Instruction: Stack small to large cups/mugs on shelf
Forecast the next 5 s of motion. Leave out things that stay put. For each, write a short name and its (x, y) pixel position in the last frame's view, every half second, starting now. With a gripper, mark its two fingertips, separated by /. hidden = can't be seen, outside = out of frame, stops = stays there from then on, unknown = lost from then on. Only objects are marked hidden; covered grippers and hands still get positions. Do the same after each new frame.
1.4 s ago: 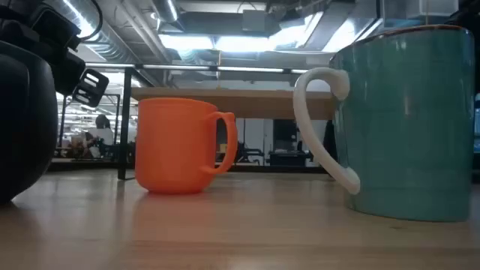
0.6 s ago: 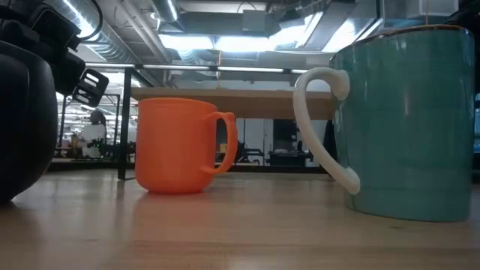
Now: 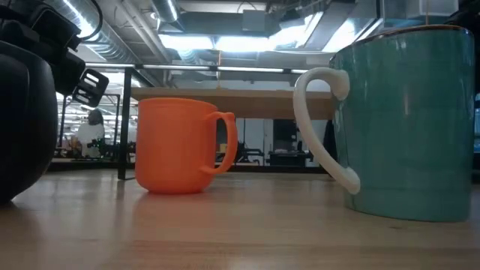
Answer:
robot's right gripper: (405, 89)/(403, 90) (398, 84)/(396, 84) (378, 1)/(378, 3) outside outside/(346, 6) (374, 62)/(368, 84) (347, 52)/(346, 77) (277, 1)/(275, 43) (304, 8)/(313, 30) outside outside

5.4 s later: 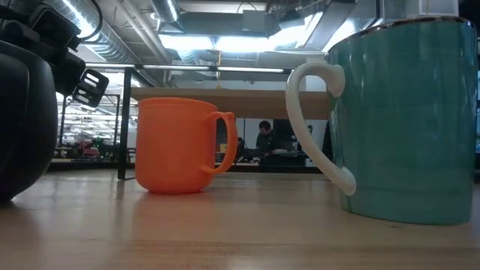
teal mug with white handle: (393, 121) (393, 121) (393, 121) (385, 121) (377, 120) (327, 120) (309, 129) (311, 130) (313, 131) stops
robot's right gripper: (472, 16)/outside (421, 57)/(464, 59) (409, 104)/(446, 102) (408, 106)/(415, 105) (391, 103)/(395, 103) (335, 114)/(339, 114) (318, 128)/(322, 126) (306, 128)/(319, 121) (267, 79)/(286, 81) (273, 35)/(307, 49) (350, 22)/(396, 25)

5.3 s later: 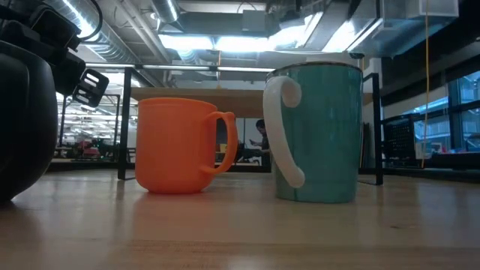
teal mug with white handle: (314, 132) (314, 132) (315, 132) (321, 131) (324, 130) (328, 114) (332, 66) (326, 21) (315, 19) (313, 33) (317, 44)
robot's right gripper: (292, 22)/(338, 29) (327, 46)/(377, 42) (339, 83)/(387, 77) (358, 118)/(384, 115) (360, 116)/(367, 115) (359, 108)/(366, 107) (366, 58)/(371, 58) (347, 23)/(352, 24) (332, 20)/(336, 21) (326, 36)/(329, 37) (327, 46)/(330, 46)

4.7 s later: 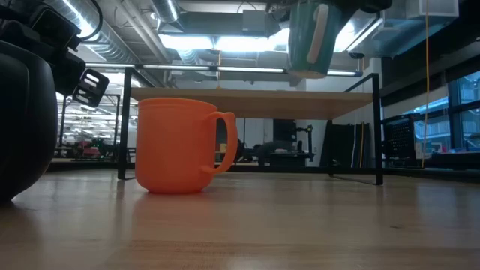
teal mug with white handle: (315, 37) (318, 49) (320, 57) (319, 56) (320, 56) (322, 58) stops
robot's right gripper: (328, 39)/(331, 40) (336, 57)/(339, 57) (333, 55)/(337, 55) (333, 55)/(336, 56) (334, 54)/(338, 55) (336, 58)/(340, 59) (327, 54)/(337, 56) outside/(306, 5) outside outside outside

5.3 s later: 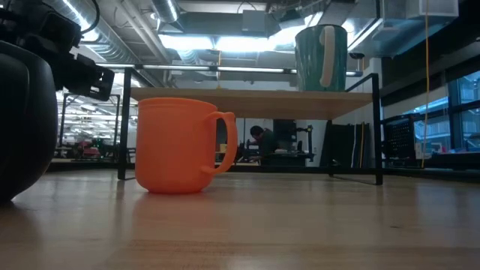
robot's left gripper: (97, 72)/(82, 66) (78, 25)/(62, 11) outside outside outside (34, 31)/(24, 15) outside outside outside (26, 40)/(1, 26) (29, 65)/(5, 55)

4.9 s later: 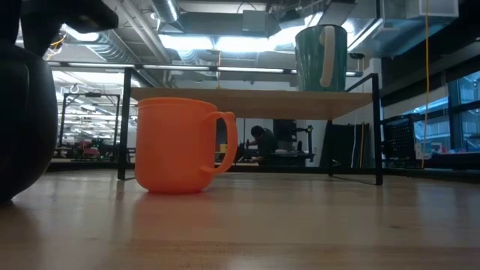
black rounded mug: (11, 121) (10, 121) (7, 121) (6, 118) (1, 105) (1, 94) (9, 6) (121, 4) (217, 16) (238, 47) (233, 63)
robot's left gripper: (28, 60)/(3, 49) (21, 90)/outside (32, 102)/(9, 97) (31, 103)/(7, 97) (16, 102)/(13, 101) (12, 95)/(8, 94) outside outside (233, 1)/(232, 1) (249, 33)/(248, 33) (246, 62)/(245, 62)

